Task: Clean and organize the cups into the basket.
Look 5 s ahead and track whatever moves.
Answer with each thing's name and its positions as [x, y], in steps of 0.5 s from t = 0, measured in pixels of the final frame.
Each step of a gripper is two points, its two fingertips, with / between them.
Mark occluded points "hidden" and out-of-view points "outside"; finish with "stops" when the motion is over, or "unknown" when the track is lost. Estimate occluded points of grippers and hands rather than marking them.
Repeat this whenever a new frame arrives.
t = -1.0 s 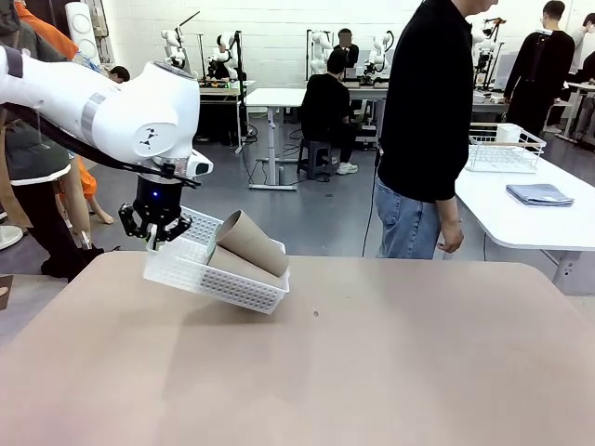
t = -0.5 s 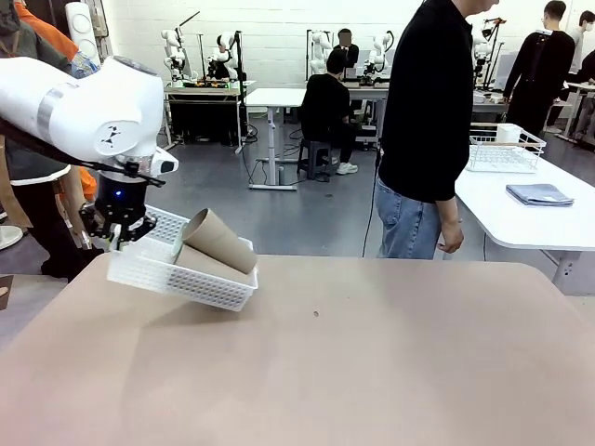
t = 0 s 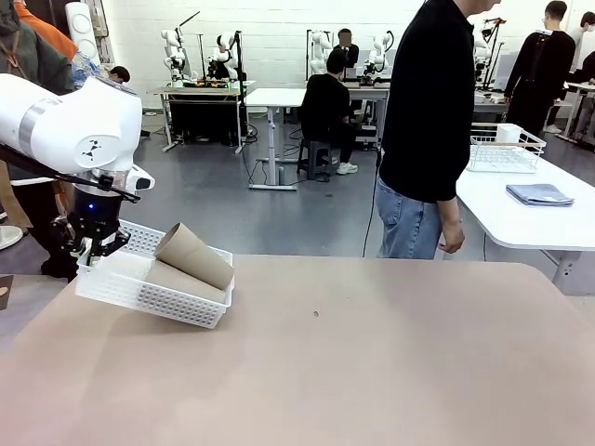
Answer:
white plastic basket: [154, 275] [140, 272] [126, 269] [114, 268] [110, 277] [110, 280] [109, 286] stops
beige cup: [194, 256] [180, 255] [166, 253] [153, 252] [147, 255] [145, 256] [139, 260] stops
beige cup: [183, 287] [167, 285] [151, 284] [137, 283] [134, 287] [132, 290] [126, 295] stops
robot's left gripper: [88, 268]/[85, 267] [91, 268]/[87, 267] [74, 259]/[71, 258] [47, 264]/[44, 263] [43, 280]/[40, 279] [61, 286]/[22, 277] [64, 281]/[22, 271] [62, 260]/[15, 250] [80, 179]/[25, 175] [40, 236]/outside [40, 236]/outside

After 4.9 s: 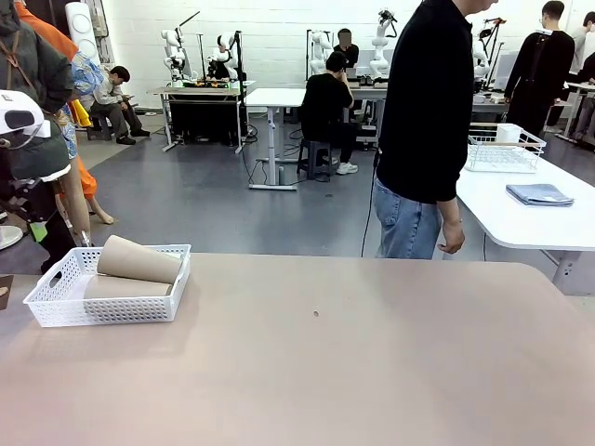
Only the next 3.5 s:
robot's left gripper: [38, 238]/outside [55, 230]/[4, 238] [8, 199]/outside outside outside outside outside outside

